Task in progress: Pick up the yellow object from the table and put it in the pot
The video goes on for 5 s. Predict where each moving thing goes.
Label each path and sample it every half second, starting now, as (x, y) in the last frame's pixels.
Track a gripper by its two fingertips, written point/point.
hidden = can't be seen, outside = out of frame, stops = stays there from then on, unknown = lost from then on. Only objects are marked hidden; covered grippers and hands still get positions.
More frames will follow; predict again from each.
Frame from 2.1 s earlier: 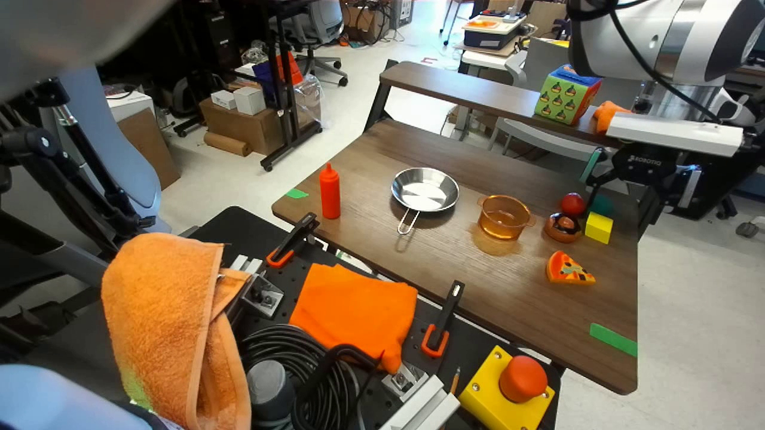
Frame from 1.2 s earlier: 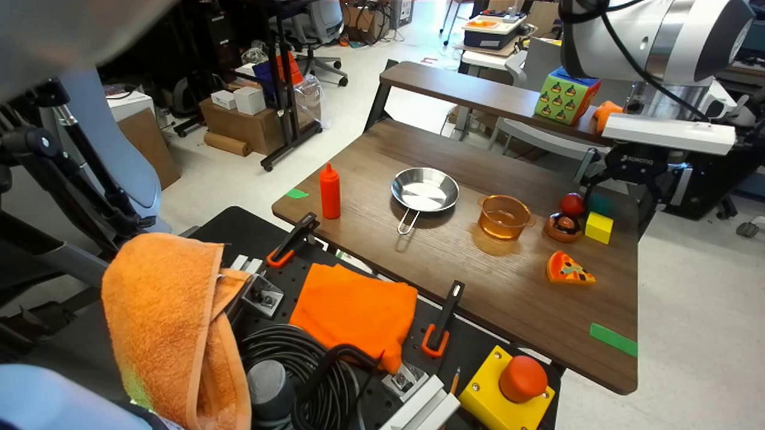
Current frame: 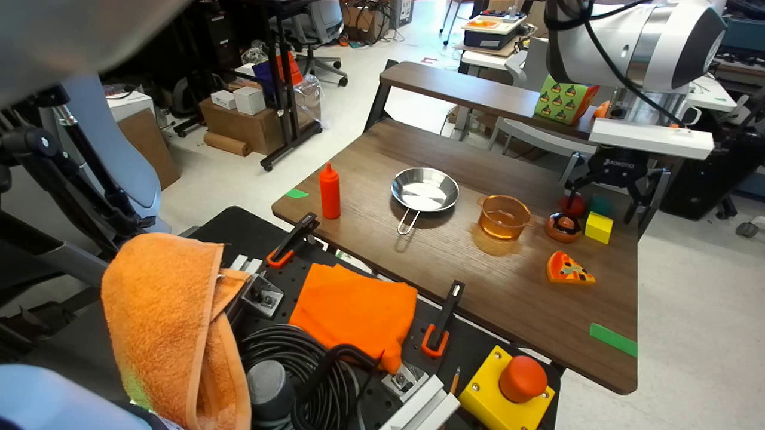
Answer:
yellow cube: (599, 228) (599, 228) (599, 228) (599, 228) (599, 228) (600, 228) (602, 223) (606, 204) (612, 179) (614, 171) (614, 172)
gripper: (624, 222)/(571, 210) (628, 225)/(574, 212) (629, 227)/(575, 213) (628, 228)/(575, 215) (612, 232)/(586, 225) (612, 232)/(587, 225) (616, 229)/(590, 222) (620, 209)/(594, 203) (626, 179)/(598, 175) (630, 172)/(601, 169) (637, 175)/(607, 173)

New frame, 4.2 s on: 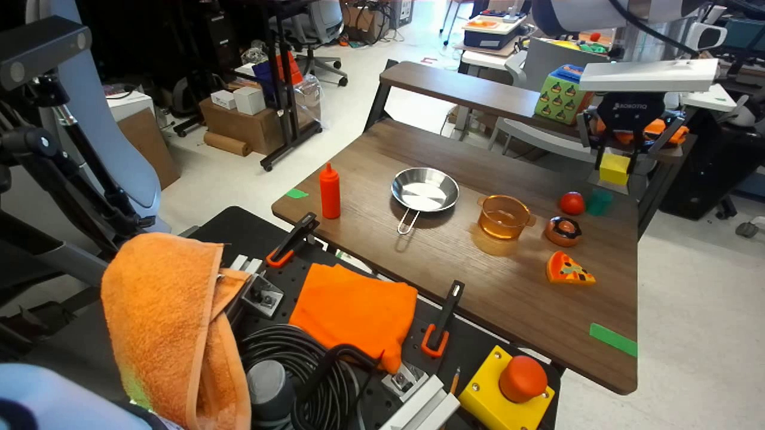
yellow cube: (614, 170) (614, 171) (614, 173) (612, 173) (598, 166) (583, 170) (582, 170) (582, 157) (575, 146) (564, 142) (568, 141)
gripper: (629, 172)/(601, 169) (631, 175)/(602, 172) (636, 173)/(605, 172) (629, 175)/(598, 174) (614, 167)/(584, 165) (594, 173)/(565, 170) (603, 177)/(573, 175) (602, 158)/(572, 159) (588, 143)/(559, 147) (576, 141)/(549, 145) (584, 138)/(556, 145)

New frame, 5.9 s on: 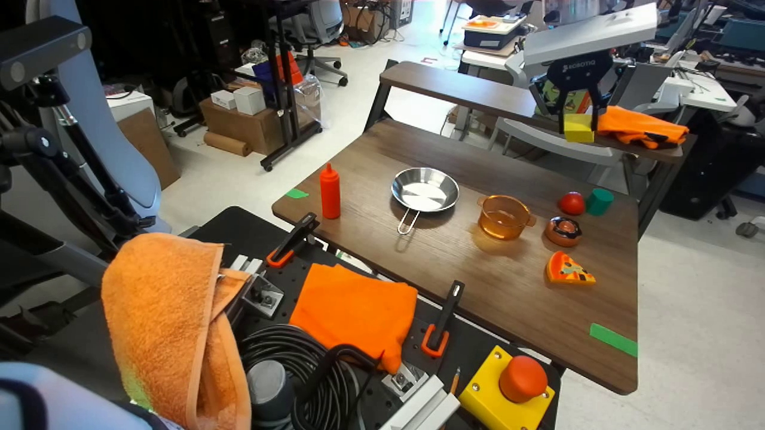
yellow cube: (578, 128) (569, 127) (557, 120) (544, 109) (541, 105) (547, 107) (550, 106) (547, 91) (562, 93) (577, 106) (561, 115)
gripper: (593, 128)/(564, 131) (583, 127)/(555, 129) (568, 123)/(542, 125) (553, 114)/(528, 117) (545, 98)/(521, 100) (552, 106)/(528, 107) (564, 112)/(539, 113) (556, 91)/(532, 95) (572, 92)/(547, 94) (592, 111)/(565, 109) (573, 118)/(546, 116)

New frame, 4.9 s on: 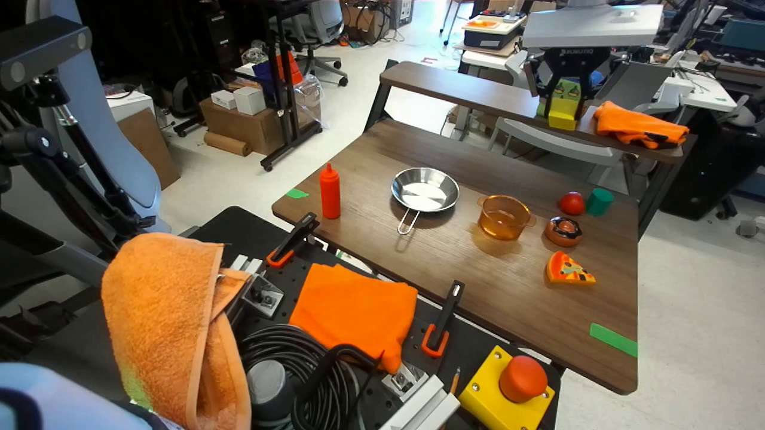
yellow cube: (563, 115) (551, 119) (547, 127) (543, 136) (530, 154) (526, 176) (529, 173) (532, 167) (539, 166) (546, 165) (557, 168)
gripper: (576, 117)/(549, 116) (562, 124)/(535, 123) (568, 136)/(540, 135) (557, 140)/(529, 140) (543, 160)/(515, 158) (541, 182)/(512, 179) (528, 186)/(500, 181) (540, 176)/(513, 169) (557, 172)/(529, 164) (561, 171)/(534, 163) (572, 173)/(543, 167)

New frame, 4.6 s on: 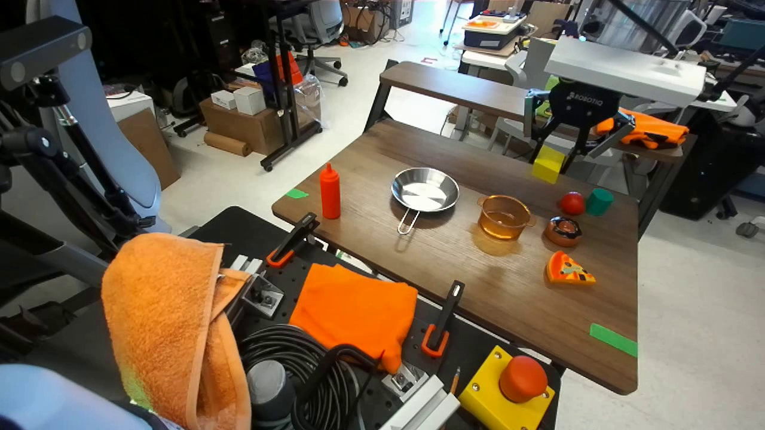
yellow cube: (547, 165) (560, 169) (561, 174) (561, 170) (549, 159) (543, 161) (549, 161) (555, 161) (562, 164) (557, 171) (547, 166)
gripper: (561, 171)/(534, 163) (575, 173)/(546, 169) (576, 177)/(546, 177) (577, 172)/(546, 173) (563, 158)/(534, 161) (559, 159)/(529, 163) (565, 161)/(536, 165) (570, 158)/(541, 163) (579, 163)/(549, 169) (574, 170)/(545, 177) (566, 164)/(537, 172)

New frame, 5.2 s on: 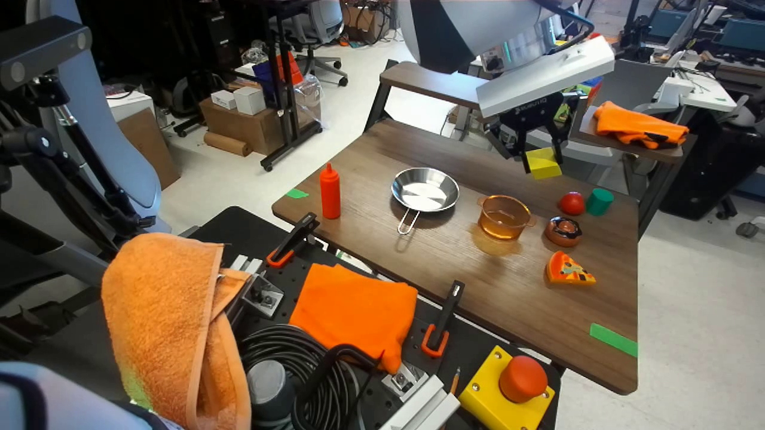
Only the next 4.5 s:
yellow cube: (543, 164) (518, 161) (515, 169) (514, 178) (505, 200) (502, 218) stops
gripper: (557, 160)/(530, 169) (532, 157)/(506, 166) (521, 169)/(496, 176) (524, 177)/(498, 182) (529, 183)/(503, 187) (546, 179)/(494, 186) stops

